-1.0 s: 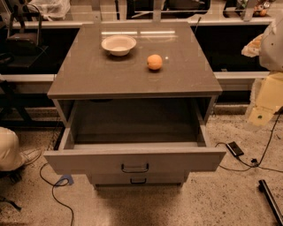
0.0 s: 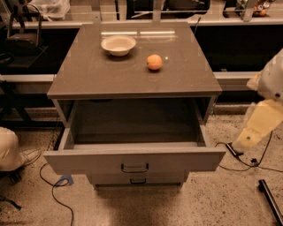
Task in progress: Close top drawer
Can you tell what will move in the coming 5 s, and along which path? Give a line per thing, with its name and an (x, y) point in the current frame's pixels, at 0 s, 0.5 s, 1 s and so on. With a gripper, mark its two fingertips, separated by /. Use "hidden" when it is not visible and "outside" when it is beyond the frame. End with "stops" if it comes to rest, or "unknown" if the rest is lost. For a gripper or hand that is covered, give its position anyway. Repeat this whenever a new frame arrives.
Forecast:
grey top drawer with black handle: (135, 135) (135, 135) (135, 135) (135, 135) (135, 135) (135, 122) (135, 121) (135, 119) (135, 113) (135, 112) (135, 110)
robot gripper with yellow fingers: (231, 146)/(239, 151) (210, 171)/(216, 177) (191, 181)/(196, 187) (180, 182)/(184, 187) (179, 173)/(183, 179) (178, 169)/(182, 175) (177, 166)/(181, 171) (173, 153)/(177, 158) (172, 147)/(175, 152) (164, 135)/(168, 140) (165, 130)/(168, 135)

